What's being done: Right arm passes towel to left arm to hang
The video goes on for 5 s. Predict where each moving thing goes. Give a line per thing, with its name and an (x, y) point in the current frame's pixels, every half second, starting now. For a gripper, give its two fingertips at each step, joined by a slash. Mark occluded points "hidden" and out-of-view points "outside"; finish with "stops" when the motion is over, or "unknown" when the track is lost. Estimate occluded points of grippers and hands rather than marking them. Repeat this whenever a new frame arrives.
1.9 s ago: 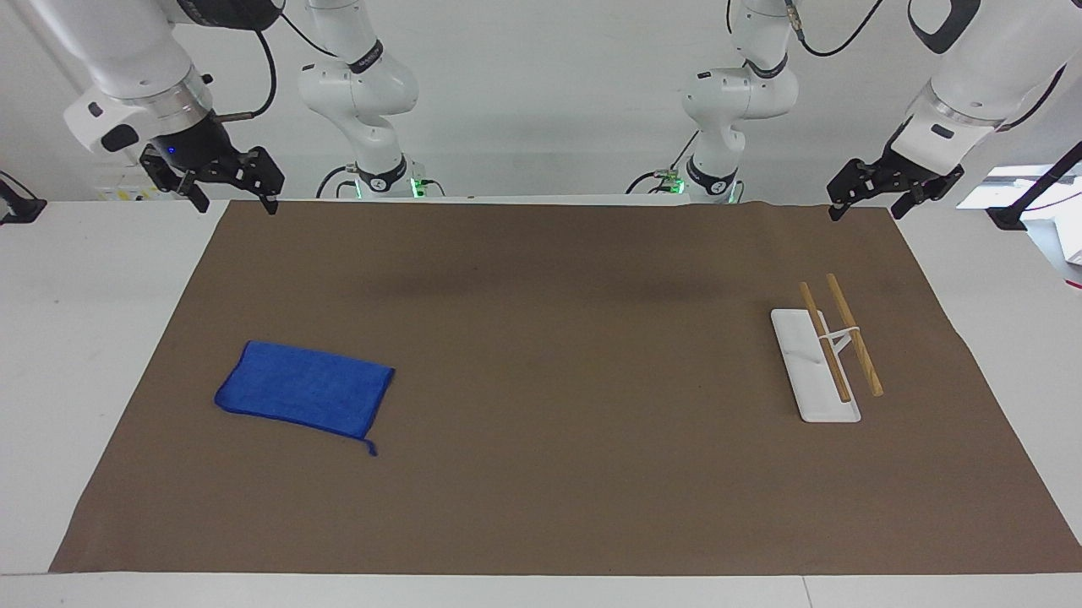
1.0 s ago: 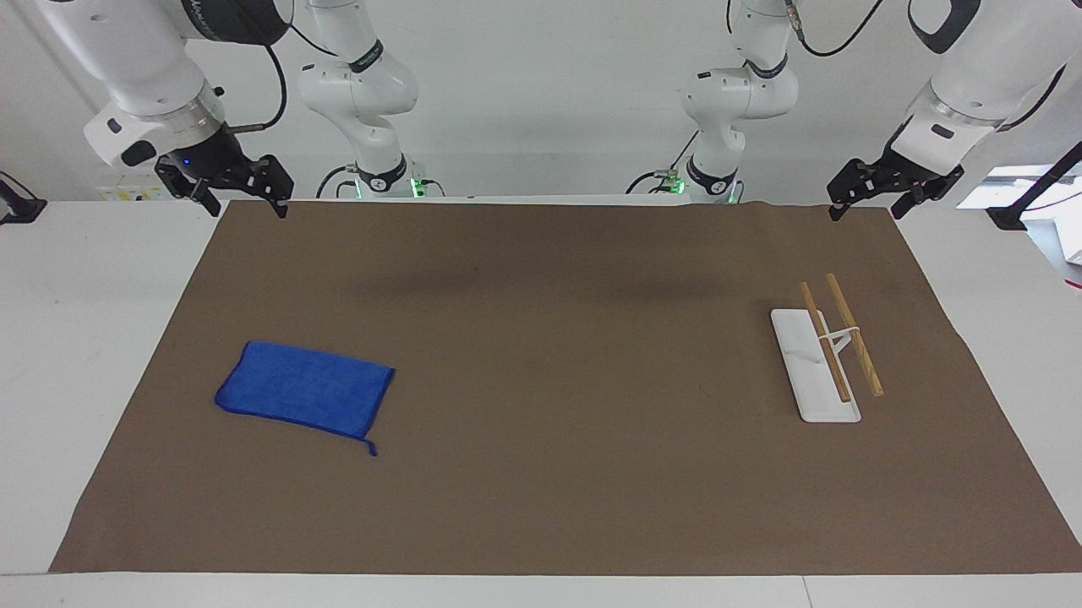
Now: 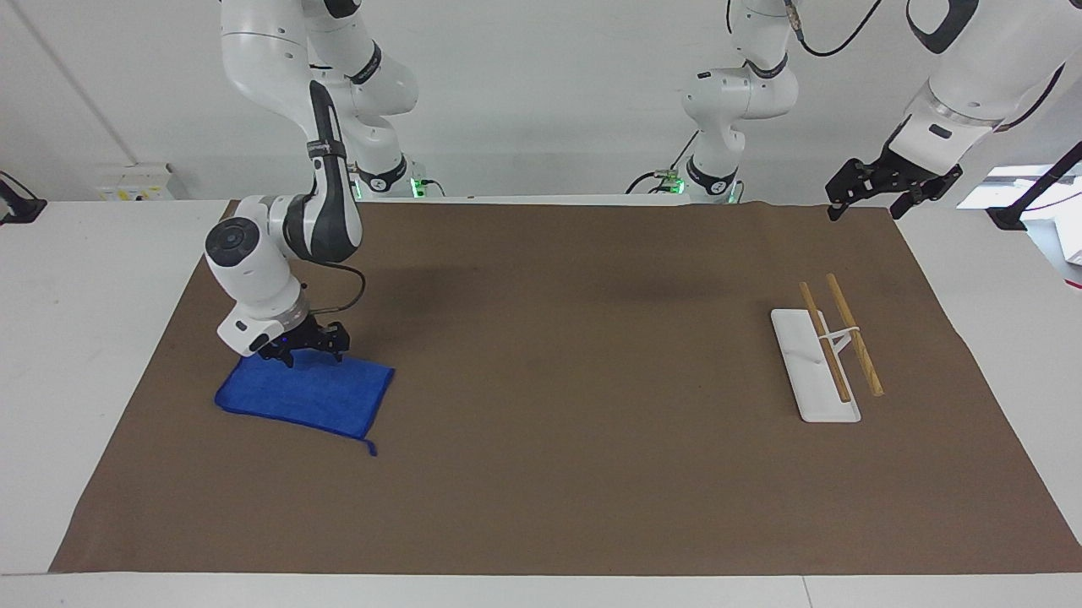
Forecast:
blue towel: (306, 388) (306, 388) (306, 388) (310, 388) (338, 367) (456, 326) (535, 292) (572, 276) (586, 274) stops
robot's left gripper: (836, 215)/(893, 213) (836, 215)/(894, 213) (857, 218)/(912, 211) (862, 218)/(914, 208) (859, 215)/(905, 196) (811, 268)/(830, 235) (758, 313)/(755, 277) (680, 323)/(679, 285) (645, 312)/(649, 274) (639, 296)/(644, 257) (637, 292)/(640, 265)
robot's right gripper: (291, 365)/(336, 360) (289, 367)/(331, 361) (297, 368)/(326, 364) (311, 367)/(316, 366) (329, 333)/(332, 333) (448, 290)/(450, 290) (537, 248)/(539, 249) (576, 241)/(578, 242) (591, 239)/(593, 240) stops

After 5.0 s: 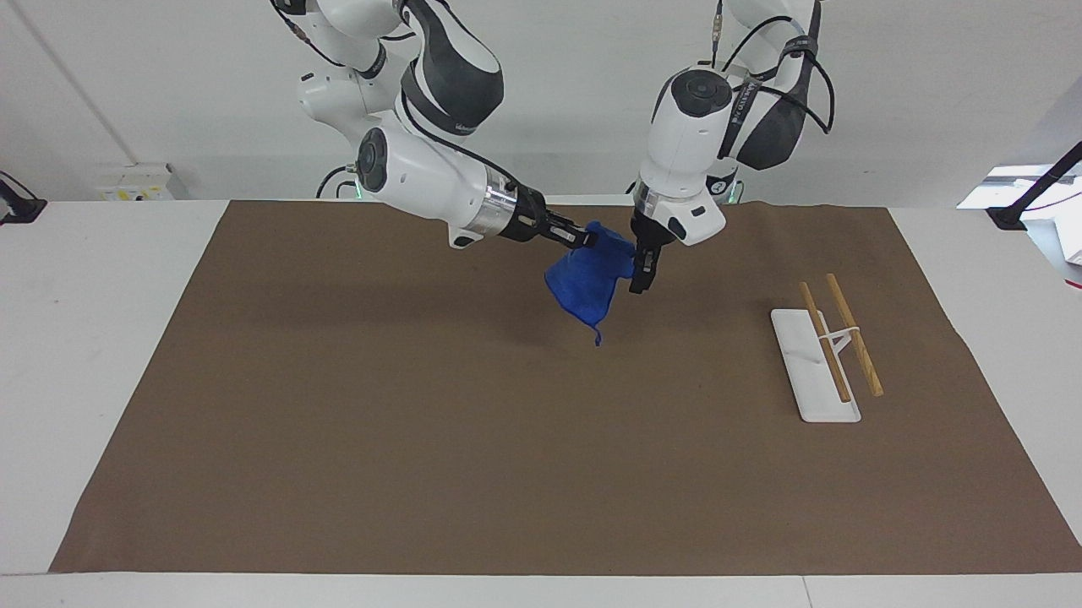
blue towel: (590, 274) (590, 274) (590, 274) (589, 275) (583, 287) (623, 314) (720, 316) (811, 320) (850, 331) (855, 336) (851, 340)
robot's left gripper: (637, 291)/(640, 266) (637, 288)/(639, 270) (637, 284)/(639, 275) (638, 280)/(638, 279) (638, 280)/(638, 279) (644, 279)/(644, 278) (752, 267)/(752, 267) (882, 285)/(882, 284) (928, 300)/(928, 299) (948, 302)/(948, 301) (943, 334)/(943, 334)
robot's right gripper: (592, 239)/(594, 240) (592, 240)/(594, 241) (592, 240)/(594, 241) (592, 240)/(594, 241) (586, 237)/(598, 244) (502, 270)/(546, 276) (343, 290)/(399, 290) (199, 196)/(267, 197) (194, 190)/(262, 192) stops

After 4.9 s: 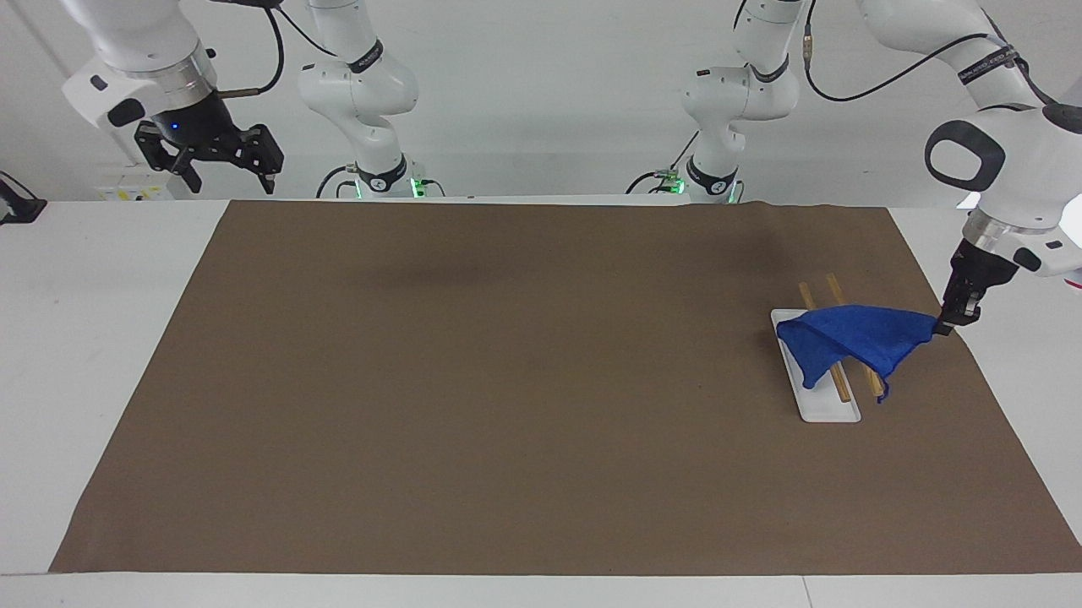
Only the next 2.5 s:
blue towel: (852, 339) (846, 341) (828, 341) stops
robot's left gripper: (943, 331)/(943, 330) (946, 346)/(946, 337) (945, 332)/(948, 299) (895, 225)/(928, 206) (854, 212)/(902, 198) (848, 209)/(900, 198)

